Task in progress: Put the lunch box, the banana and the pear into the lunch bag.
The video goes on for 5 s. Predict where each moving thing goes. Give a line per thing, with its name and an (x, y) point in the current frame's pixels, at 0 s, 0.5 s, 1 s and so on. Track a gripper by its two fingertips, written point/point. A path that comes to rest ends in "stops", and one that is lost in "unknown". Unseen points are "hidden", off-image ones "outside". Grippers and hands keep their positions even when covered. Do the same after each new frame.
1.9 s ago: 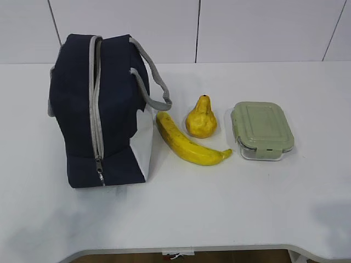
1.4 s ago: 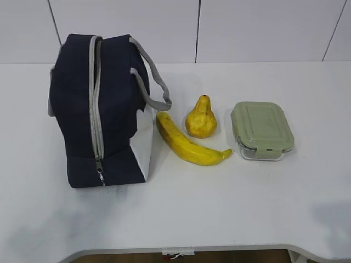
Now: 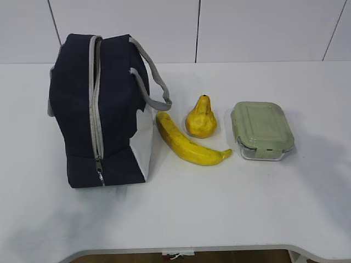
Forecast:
robot's right gripper: outside outside outside (342, 72)/outside (320, 104)/(335, 118) (317, 99)/(331, 115) (305, 104)/(320, 123) (292, 111)/(306, 129) (280, 110)/(293, 125) (279, 111)/(292, 125) (275, 119)/(287, 132)

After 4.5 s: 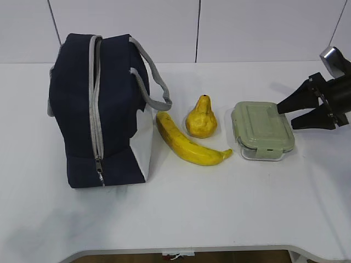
lunch box with green lid: (263, 130) (263, 130) (263, 130) (263, 130) (262, 130) (260, 130) (259, 130) (270, 119) (273, 68) (230, 58) (187, 49)
robot's left gripper: outside outside outside outside outside outside outside outside outside outside outside/(15, 108)
robot's right gripper: (279, 111)/(292, 125) (275, 119)/(287, 132) (270, 119)/(282, 132) (268, 121)/(280, 134) (269, 122)/(279, 134) (269, 122)/(278, 133) (270, 122)/(279, 133) (281, 107)/(291, 118) (286, 55)/(295, 70) (262, 28)/(269, 45) (202, 35)/(211, 53)

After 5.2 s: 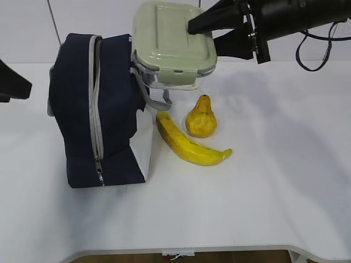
navy lunch bag: (101, 112) (104, 111) (108, 111) (108, 111) (109, 111) (110, 105) (110, 101) (109, 100) (108, 100) (108, 102) (108, 108)
lunch box with green lid: (173, 46) (153, 32) (133, 29) (131, 22) (124, 20) (139, 32) (150, 46) (150, 62) (135, 68) (120, 84) (113, 105)
robot's left gripper: (9, 94)/(26, 91) (52, 90)/(66, 84) (65, 74)/(77, 66) (70, 85)/(84, 74) (78, 82)/(78, 82) (78, 60)/(79, 60) (78, 60)/(79, 59) (78, 57)/(79, 57) (78, 57)/(79, 56) (75, 62)/(75, 62) (74, 82)/(75, 82)
robot's right gripper: (191, 31)/(199, 50) (174, 10)/(183, 31) (155, 11)/(166, 31) (154, 2)/(164, 25) outside/(159, 22) (150, 7)/(162, 27) (168, 40)/(182, 51) (159, 51)/(174, 60) (148, 60)/(164, 66) (120, 73)/(135, 78) (123, 100)/(137, 103)

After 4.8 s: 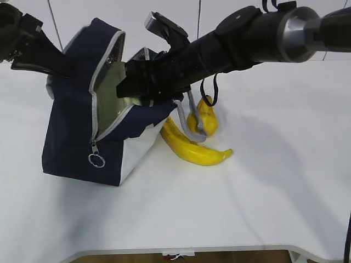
navy lunch bag: (107, 105) (109, 113) (109, 113) (109, 113) (109, 113) (110, 113) (109, 113) (106, 115) (103, 116) stops
lunch box with green lid: (114, 99) (111, 113) (109, 115) (109, 115) (109, 115) (110, 118) (109, 122) (107, 126) (106, 129) (104, 129) (103, 130)
robot's left gripper: (72, 73)/(72, 73) (73, 92)/(74, 92) (73, 92)/(74, 92) (73, 93)/(73, 93) (73, 93)/(74, 92) (74, 92)/(74, 92) (74, 92)/(74, 92) (73, 93)/(73, 93) (60, 106)/(60, 106) (60, 106)/(60, 106) (55, 109)/(56, 109)
robot's right gripper: (121, 92)/(137, 96) (124, 109)/(139, 112) (124, 113)/(139, 116) (126, 110)/(141, 113) (128, 111)/(143, 114) (127, 115)/(146, 118) (119, 107)/(144, 112) (130, 82)/(156, 85) (129, 65)/(156, 69) (157, 71)/(185, 72) (187, 119)/(211, 107)

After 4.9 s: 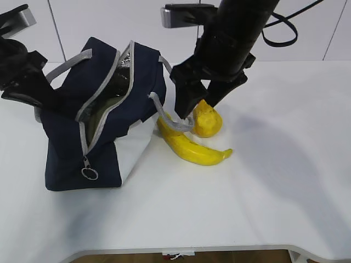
yellow banana: (188, 145) (188, 145) (188, 145) (188, 145) (190, 146) (197, 145) (195, 123) (214, 81) (227, 43) (198, 20) (134, 51)
robot's left gripper: (57, 108)/(57, 108) (49, 110)/(49, 110) (48, 111)/(48, 111) (48, 111)/(48, 111) (47, 111)/(48, 111) (47, 111)/(47, 111) (47, 111)/(47, 111) (47, 111)/(47, 111) (47, 111)/(47, 111) (60, 102)/(60, 102) (75, 88)/(76, 88)
robot's right gripper: (181, 113)/(207, 104) (192, 138)/(209, 122) (187, 148)/(203, 131) (185, 155)/(200, 139) (186, 162)/(200, 147) (196, 168)/(203, 159) (186, 146)/(196, 139) (207, 96)/(217, 87) (232, 49)/(245, 38) (175, 17)/(191, 16) (120, 55)/(136, 58)

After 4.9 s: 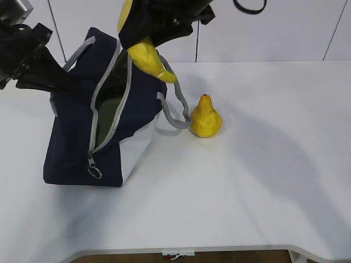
navy lunch bag: (103, 110) (102, 109) (101, 110) (102, 109) (99, 108) (95, 111) (92, 114) stops
lunch box with green lid: (103, 129) (101, 130) (100, 130) (101, 128) (99, 129) (95, 131) stops
yellow banana: (140, 45) (112, 71) (106, 94) (110, 113) (102, 113) (95, 114) (87, 117) stops
robot's left gripper: (74, 89)/(74, 89) (77, 87)/(77, 87) (76, 86)/(77, 86) (75, 75)/(76, 75) (71, 78)/(71, 78) (64, 87)/(64, 87) (48, 101)/(49, 101) stops
robot's right gripper: (126, 43)/(142, 46) (100, 65)/(115, 71) (95, 89)/(108, 95) (95, 104)/(114, 111) (103, 70)/(128, 75) (144, 50)/(170, 48) (186, 53)/(212, 47) (185, 92)/(208, 86) (201, 91)/(225, 87) (192, 96)/(216, 96) (193, 106)/(216, 105)

